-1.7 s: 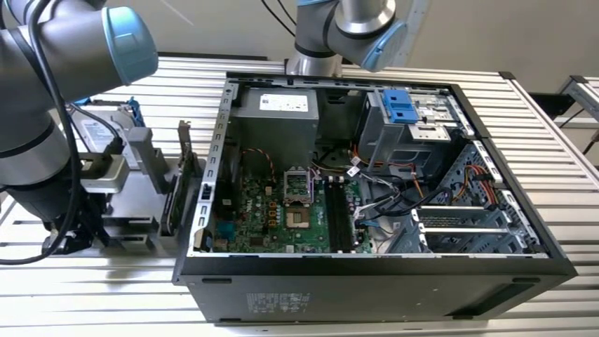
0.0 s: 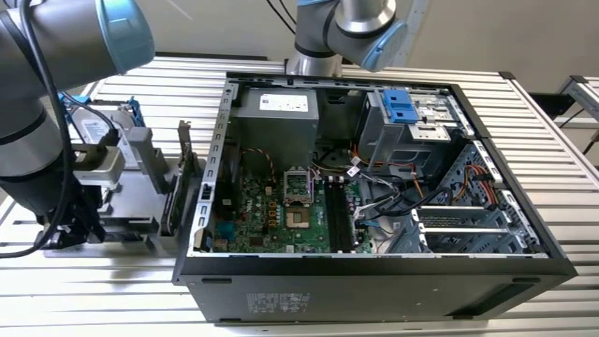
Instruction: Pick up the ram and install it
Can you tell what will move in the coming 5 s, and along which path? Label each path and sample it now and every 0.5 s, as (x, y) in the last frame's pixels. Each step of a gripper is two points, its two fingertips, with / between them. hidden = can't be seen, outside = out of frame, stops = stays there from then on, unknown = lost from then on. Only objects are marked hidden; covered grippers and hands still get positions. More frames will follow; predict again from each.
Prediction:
RAM stick: (94, 235) (92, 233) (90, 231) (88, 229) (86, 227) (84, 225) (81, 223) (79, 221) (77, 220) (75, 218) (73, 217)
gripper: (97, 238)/(97, 238) (95, 236)/(95, 236) (93, 234)/(93, 234) (91, 231)/(91, 231) (89, 229)/(89, 229) (87, 227)/(87, 227) (85, 225)/(85, 225) (84, 223)/(84, 223) (82, 221)/(82, 221) stops

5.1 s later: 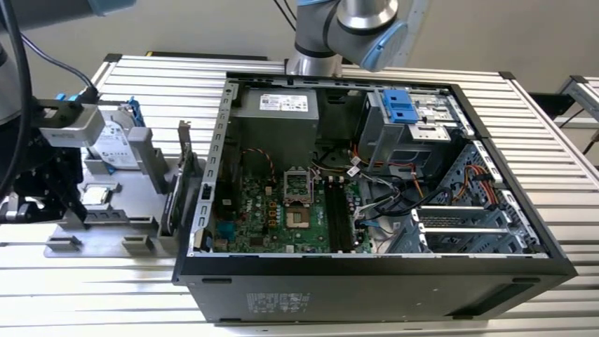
RAM stick: (73, 216) (71, 214) (69, 211) (66, 209) (63, 205) (60, 201) (56, 198) (53, 194) (50, 190) (46, 187) (42, 183)
gripper: (78, 218)/(78, 218) (76, 216)/(76, 216) (74, 213)/(74, 213) (71, 210)/(71, 210) (68, 206)/(68, 206) (65, 203)/(65, 203) (62, 199)/(62, 199) (58, 195)/(58, 195) (55, 192)/(55, 192) (52, 188)/(52, 188) (49, 185)/(49, 185)

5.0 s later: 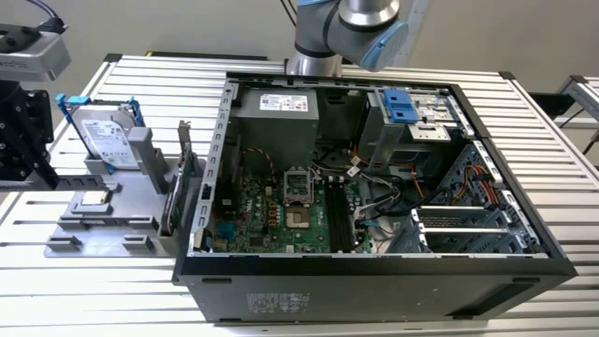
RAM stick: (42, 183) (39, 178) (35, 174) (31, 170) (27, 166) (23, 161) (18, 156) (13, 150) (9, 146) stops
gripper: (49, 185)/(49, 185) (46, 181)/(46, 181) (42, 177)/(42, 177) (38, 172)/(38, 172) (34, 168)/(34, 168) (30, 163)/(30, 163) (25, 158)/(25, 158) (21, 153)/(21, 153) (17, 149)/(17, 149) stops

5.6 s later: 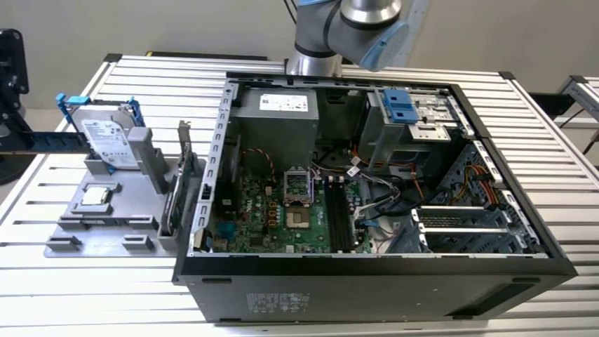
RAM stick: (16, 142) (27, 143) (39, 143) (50, 143) (64, 143) (78, 143) (91, 143) (104, 143) (118, 144) (131, 144) (143, 144)
gripper: (26, 145)/(26, 145) (35, 145)/(35, 145) (45, 146)/(45, 146) (58, 146)/(58, 146) (72, 146)/(72, 146) (86, 146)/(86, 146) (100, 146)/(100, 146) (113, 146)/(113, 146) (126, 147)/(126, 147) (139, 147)/(139, 147) (150, 147)/(150, 147)

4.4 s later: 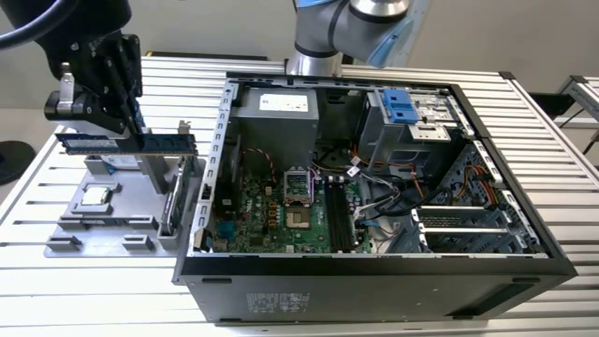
RAM stick: (128, 144) (140, 144) (152, 144) (164, 144) (178, 144) (191, 145) (205, 145) (219, 145) (231, 146) (241, 146) (251, 146)
gripper: (136, 147)/(136, 147) (147, 147)/(147, 147) (159, 147)/(159, 147) (173, 147)/(173, 147) (186, 147)/(186, 147) (199, 148)/(199, 148) (212, 148)/(212, 148) (225, 148)/(225, 148) (236, 148)/(236, 148) (247, 148)/(247, 148) (258, 149)/(258, 149)

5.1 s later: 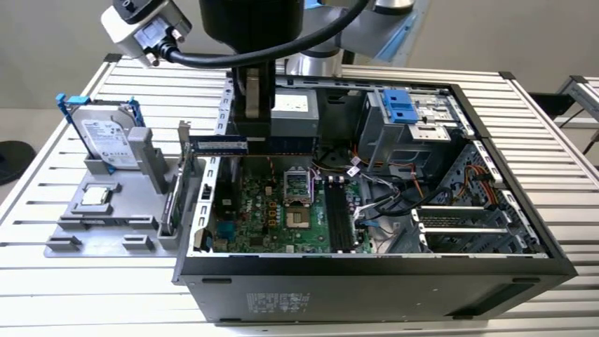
RAM stick: (253, 146) (264, 146) (276, 146) (288, 146) (300, 146) (310, 146) (319, 147) (329, 147) (336, 147) (343, 147) (350, 148)
gripper: (260, 149)/(260, 149) (271, 149)/(271, 149) (282, 149)/(282, 149) (294, 149)/(294, 149) (304, 149)/(304, 149) (314, 150)/(314, 150) (323, 150)/(323, 150) (332, 150)/(332, 150) (340, 151)/(340, 151) (348, 151)/(348, 151) (355, 151)/(355, 151)

